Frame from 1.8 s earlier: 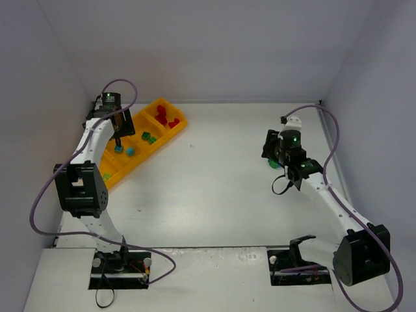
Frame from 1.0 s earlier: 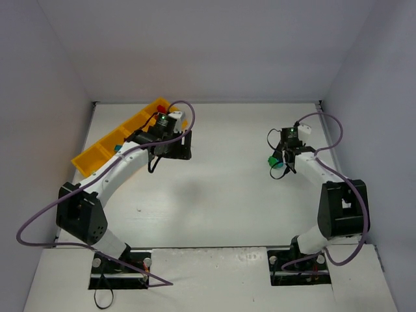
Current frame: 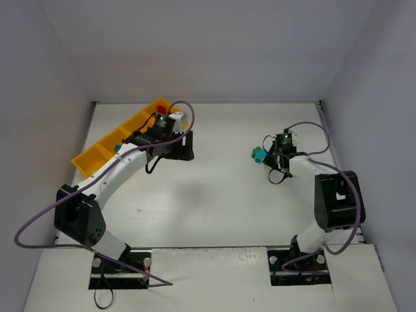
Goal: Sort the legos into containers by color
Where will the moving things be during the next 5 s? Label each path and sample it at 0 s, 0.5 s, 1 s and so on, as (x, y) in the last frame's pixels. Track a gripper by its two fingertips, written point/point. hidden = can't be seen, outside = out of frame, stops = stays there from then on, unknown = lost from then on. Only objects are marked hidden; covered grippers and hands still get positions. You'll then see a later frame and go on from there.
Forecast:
large blue lego brick: (261, 157) (260, 157) (258, 158) (257, 158) (257, 158) (258, 159) (256, 159) (254, 153) (250, 135) stops
lime lego brick: (265, 162) (262, 162) (260, 163) (259, 163) (259, 162) (261, 162) (259, 162) (257, 158) (251, 142) (246, 143) (246, 145)
robot's left gripper: (177, 155)/(193, 157) (179, 155)/(195, 157) (181, 155)/(197, 156) (181, 156)/(197, 157) (182, 156)/(198, 157) (180, 158)/(196, 159) (180, 159)/(196, 160) (186, 158)/(202, 161) (213, 150)/(227, 155) (227, 141)/(242, 146) (232, 141)/(249, 145)
robot's right gripper: (264, 161)/(266, 162) (252, 156)/(272, 163) (253, 158)/(275, 161) (253, 162)/(274, 163) (251, 161)/(273, 161) (248, 153)/(269, 153) (250, 156)/(266, 156) (250, 152)/(263, 154) (247, 129)/(257, 138) (244, 127)/(250, 139) (243, 129)/(248, 142)

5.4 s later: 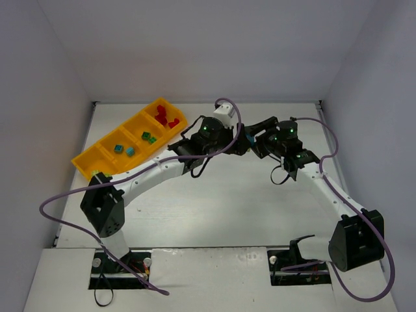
green lego piece: hidden hidden hidden hidden hidden (246, 140) (247, 143) (246, 144) (244, 145) (238, 147) (231, 153)
large blue lego brick: (248, 138) (248, 139) (246, 141) (250, 139) (253, 139) (249, 146) (251, 150) (251, 150) (250, 151) hidden hidden
lime lego brick: (246, 146) (246, 146) (244, 149) (237, 152) (224, 153) hidden (109, 162) (102, 167) (101, 169) hidden (101, 169)
robot's left gripper: (235, 141)/(251, 144) (241, 145)/(248, 146) (239, 148)/(246, 149) (235, 151)/(242, 152) (201, 149)/(208, 149) (121, 149)/(127, 145) (101, 164)/(106, 159) (95, 169)/(104, 162) (95, 164)/(107, 154) (148, 133)/(162, 129) (206, 144)/(218, 141)
robot's right gripper: (243, 130)/(248, 143) (242, 129)/(247, 142) (242, 132)/(247, 145) (248, 129)/(253, 142) (250, 130)/(256, 142) (242, 143)/(253, 150) (244, 145)/(256, 149) (243, 147)/(256, 150) (242, 150)/(254, 150) (234, 153)/(246, 149) (226, 162)/(237, 153)

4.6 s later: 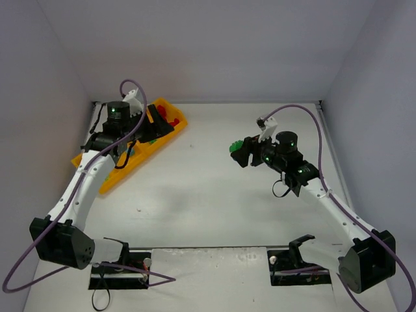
green lego piece: (236, 147) (229, 155) (229, 155) (229, 155) (206, 144) (166, 132) hidden hidden hidden hidden (142, 128)
large blue lego brick: hidden hidden hidden hidden (235, 168) (235, 167) (235, 165) (235, 161) (234, 157) (232, 157) (221, 156)
robot's left gripper: (160, 132)/(172, 128) (214, 147)/(225, 144) (222, 156)/(234, 154) (227, 157)/(232, 156) (216, 151)/(221, 150) (164, 135)/(170, 133) (142, 135)/(148, 133) (140, 128)/(154, 124) (199, 132)/(210, 130) (224, 155)/(235, 155) (233, 162)/(238, 162)
robot's right gripper: (232, 153)/(244, 148) (226, 162)/(237, 153) (226, 162)/(236, 152) (226, 164)/(236, 153) (227, 169)/(237, 158) (229, 173)/(240, 162) (230, 172)/(240, 161) (229, 168)/(239, 158) (227, 165)/(237, 152) (225, 163)/(234, 150) (225, 164)/(233, 151)

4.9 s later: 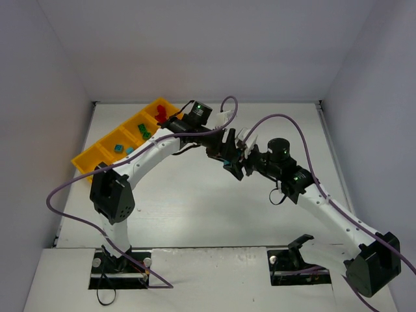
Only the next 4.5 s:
large blue lego brick: (231, 158) (196, 149) (161, 141) (118, 141) (123, 153) stops
robot's left gripper: (231, 162)/(239, 163) (231, 159)/(235, 159) (162, 142)/(169, 140) (114, 142)/(120, 139) (111, 144)/(124, 138) (94, 119)/(112, 111) (78, 169)/(102, 159) (78, 197)/(103, 184) stops
robot's right gripper: (224, 165)/(233, 151) (222, 167)/(237, 147) (226, 165)/(243, 146) (227, 163)/(246, 146) (231, 164)/(250, 148) (249, 142)/(276, 135) (275, 147)/(304, 143) (287, 167)/(314, 163) (286, 171)/(314, 168) (287, 172)/(315, 170)

